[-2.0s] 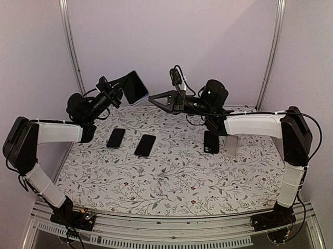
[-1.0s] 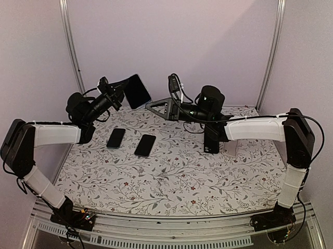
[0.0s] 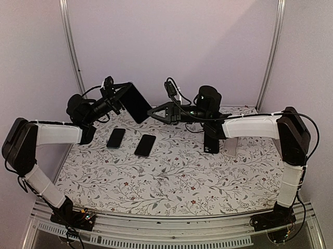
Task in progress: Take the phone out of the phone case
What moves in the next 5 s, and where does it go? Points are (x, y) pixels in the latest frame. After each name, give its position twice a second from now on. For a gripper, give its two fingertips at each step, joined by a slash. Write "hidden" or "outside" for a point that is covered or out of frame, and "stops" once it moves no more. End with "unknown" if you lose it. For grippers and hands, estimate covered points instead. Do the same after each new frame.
black smartphone: (135, 103) (139, 107) (142, 107) (142, 102) (142, 96) (143, 88) (144, 82) (143, 84) (143, 86) (144, 85) (145, 84)
light blue phone case: (135, 103) (139, 107) (142, 107) (142, 103) (142, 97) (143, 89) (144, 83) (144, 84) (143, 86) (144, 85) (145, 84)
robot's left gripper: (135, 91)/(131, 84) (139, 98)/(135, 92) (139, 99)/(138, 98) (137, 94)/(137, 92) (137, 91)/(136, 90) (137, 85)/(136, 84) (140, 75)/(139, 73) (135, 77)/(134, 76) (136, 77)/(135, 76) (138, 74)/(137, 74) (138, 74)/(138, 73)
robot's right gripper: (148, 114)/(148, 114) (154, 116)/(154, 116) (155, 115)/(155, 116) (159, 103)/(158, 106) (159, 102)/(158, 104) (159, 98)/(159, 98) (160, 86)/(160, 86) (158, 89)/(164, 92) (176, 96)/(183, 100) (154, 100)/(159, 100) (147, 100)/(149, 100)

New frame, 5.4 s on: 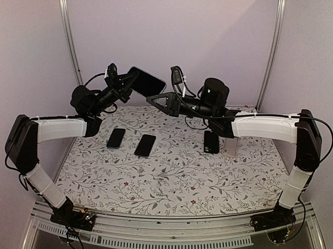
light blue phone case: (146, 83) (149, 86) (151, 88) (150, 88) (150, 87) (149, 87) (148, 86) stops
robot's left gripper: (139, 75)/(138, 74) (140, 76)/(139, 75) (146, 82)/(145, 81) (145, 82)/(144, 80) (144, 81)/(143, 79) (144, 80)/(143, 78) (142, 79)/(141, 78) stops
robot's right gripper: (147, 101)/(148, 101) (148, 100)/(149, 99) (151, 103)/(154, 99) (159, 102)/(161, 99) (158, 101)/(160, 99) (158, 98)/(159, 97) (158, 96)/(158, 96) (155, 99)/(156, 97) (153, 98)/(154, 97) stops

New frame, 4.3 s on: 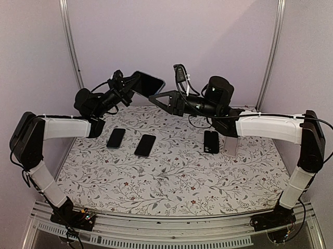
robot's left gripper: (141, 78)/(140, 76) (141, 78)/(140, 76) (141, 77)/(140, 76) (141, 75)/(139, 73) (141, 73)/(140, 72) (141, 73)/(139, 72) (140, 73)/(139, 71) (139, 72)/(138, 71) (137, 70)/(136, 69) (137, 71)/(136, 70) (139, 74)/(138, 73)
robot's right gripper: (151, 98)/(152, 98) (152, 100)/(154, 99) (153, 99)/(153, 99) (153, 96)/(153, 96) (154, 94)/(155, 95) (155, 94)/(155, 94) (155, 94)/(155, 94) (155, 94)/(156, 95) (157, 98)/(157, 99) (157, 99)/(157, 100) (158, 100)/(159, 102)

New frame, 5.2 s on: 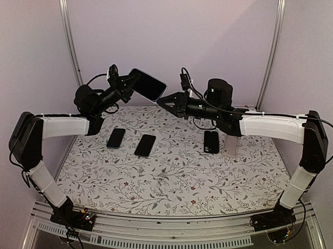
black smartphone: (147, 85) (148, 87) (149, 87) (151, 89) (152, 90) (154, 91) (154, 90) (153, 87) (152, 84) (151, 81) (150, 77)
light blue phone case: (147, 85) (148, 87) (149, 88) (151, 90) (152, 90) (154, 91) (154, 91) (153, 88) (152, 85) (151, 82) (150, 78)
robot's left gripper: (141, 77)/(140, 76) (142, 79)/(142, 78) (143, 80)/(143, 79) (145, 82)/(145, 81) (147, 82)/(146, 81) (149, 84)/(149, 83) (150, 83)/(149, 82) (150, 83)/(149, 82) (146, 74)/(145, 72) (145, 74)/(145, 72) (143, 71)/(142, 70)
robot's right gripper: (160, 100)/(161, 102) (162, 100)/(164, 103) (163, 101)/(166, 105) (164, 103)/(166, 107) (166, 104)/(167, 107) (168, 105)/(168, 107) (168, 105)/(168, 106) (168, 103)/(169, 105) (165, 90)/(166, 92) (165, 89)/(166, 91) (163, 86)/(165, 88)

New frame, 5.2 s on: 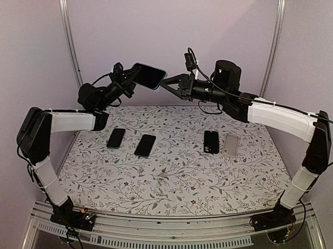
black smartphone: (149, 76) (148, 76) (148, 77) (148, 79) (148, 82) (148, 86) (149, 93) (151, 95) (151, 92) (151, 90) (151, 88)
light blue phone case: (149, 77) (148, 77) (148, 78) (148, 80) (148, 83) (148, 87) (149, 94) (151, 96) (151, 93) (151, 91) (151, 89)
robot's left gripper: (143, 70)/(142, 69) (142, 70)/(141, 68) (141, 71)/(140, 70) (141, 74)/(140, 73) (142, 76)/(141, 75) (141, 78)/(140, 76) (142, 87)/(142, 85) (144, 87)/(144, 86) (143, 84)/(143, 82) stops
robot's right gripper: (162, 84)/(164, 86) (162, 83)/(164, 85) (160, 84)/(163, 86) (160, 87)/(162, 89) (160, 91)/(162, 93) (159, 93)/(161, 93) (163, 106)/(167, 107) (165, 104)/(167, 105) (165, 105)/(167, 107) (161, 102)/(162, 104) (161, 100)/(161, 101)

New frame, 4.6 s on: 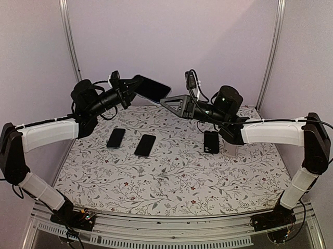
black smartphone: (151, 89) (151, 88) (150, 86) (149, 84) (146, 80) (146, 81) (150, 86) (149, 86) (148, 86) stops
light blue phone case: (151, 90) (151, 89) (150, 87) (149, 85) (146, 81) (146, 82) (150, 87) (149, 87) (148, 87) stops
robot's left gripper: (143, 82)/(143, 80) (142, 81)/(142, 80) (142, 80)/(141, 78) (141, 79)/(141, 77) (138, 74)/(137, 73) (139, 75)/(138, 74) (141, 78)/(141, 77) (141, 81)/(140, 79) (141, 80)/(140, 79) (139, 78)/(138, 77) (137, 77)/(136, 76)
robot's right gripper: (161, 101)/(161, 102) (161, 100)/(162, 101) (162, 100)/(162, 100) (162, 99)/(162, 99) (159, 94)/(159, 95) (159, 96)/(159, 97) (157, 99)/(157, 99) (157, 104)/(158, 104) (158, 103)/(159, 103) (156, 101)/(157, 102) (155, 102)/(156, 103)

